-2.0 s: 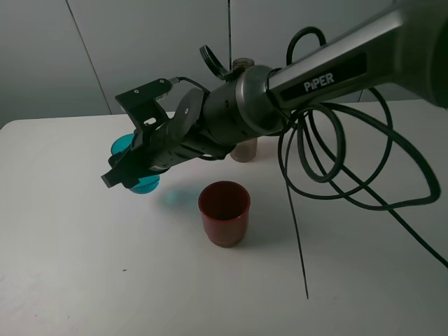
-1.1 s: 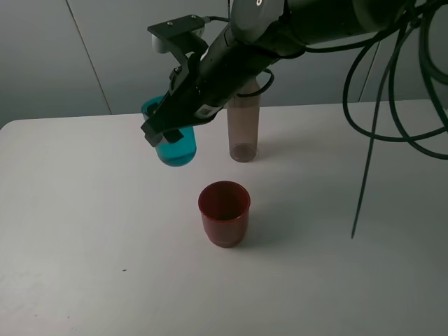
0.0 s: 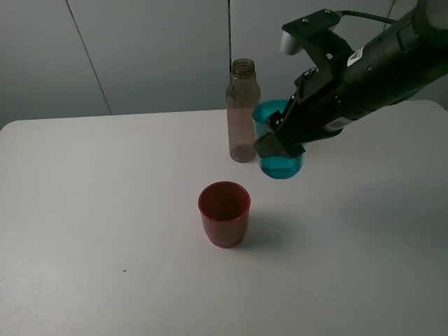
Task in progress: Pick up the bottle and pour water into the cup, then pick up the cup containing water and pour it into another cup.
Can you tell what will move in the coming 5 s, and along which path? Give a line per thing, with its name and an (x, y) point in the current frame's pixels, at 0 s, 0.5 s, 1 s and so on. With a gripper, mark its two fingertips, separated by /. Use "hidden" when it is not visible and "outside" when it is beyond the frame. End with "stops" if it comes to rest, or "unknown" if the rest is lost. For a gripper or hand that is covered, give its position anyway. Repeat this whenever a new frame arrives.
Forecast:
teal translucent cup: (279, 139) (303, 155) (287, 182) (282, 183) (277, 181) (272, 177) (269, 167) (265, 155) (262, 144) (262, 141) (261, 139)
black robot gripper: (259, 146)/(293, 127) (285, 166)/(317, 143) (272, 197)/(301, 169) (265, 198)/(293, 167) (260, 199)/(286, 164) (256, 198)/(280, 159) (253, 192)/(275, 147) (251, 186)/(270, 135) (251, 178)/(266, 123) (251, 177)/(265, 120) (253, 176)/(263, 117)

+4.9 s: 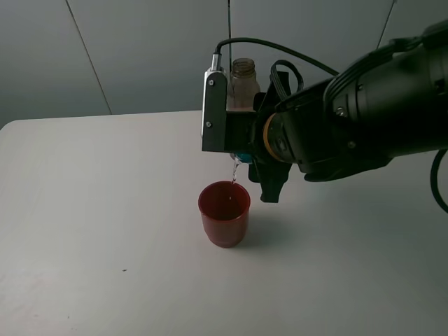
teal translucent cup: (261, 139) (260, 137) (259, 136) (259, 133) (259, 130) (255, 131) (252, 133) (252, 134) (248, 137) (244, 138) (242, 132)
black robot gripper: (253, 176)/(264, 118) (253, 175)/(259, 115) (254, 174)/(255, 112) (259, 170)/(252, 110) (263, 165)/(250, 107) (261, 169)/(245, 108) (258, 171)/(241, 111) (259, 169)/(239, 113) (257, 169)/(234, 117) (255, 168)/(229, 119) (254, 161)/(226, 113)

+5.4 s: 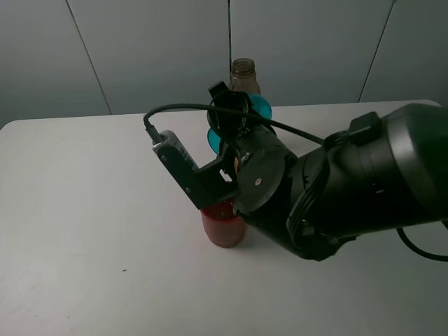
teal translucent cup: (239, 126) (239, 126) (251, 135) (271, 113) (277, 151) (278, 164) (279, 170) stops
black robot gripper: (252, 155)/(224, 108) (252, 155)/(224, 108) (254, 172)/(251, 108) (257, 136)/(282, 99) (262, 160)/(292, 140) (261, 167)/(292, 150) (288, 151)/(321, 133) (322, 129)/(354, 108) outside outside outside

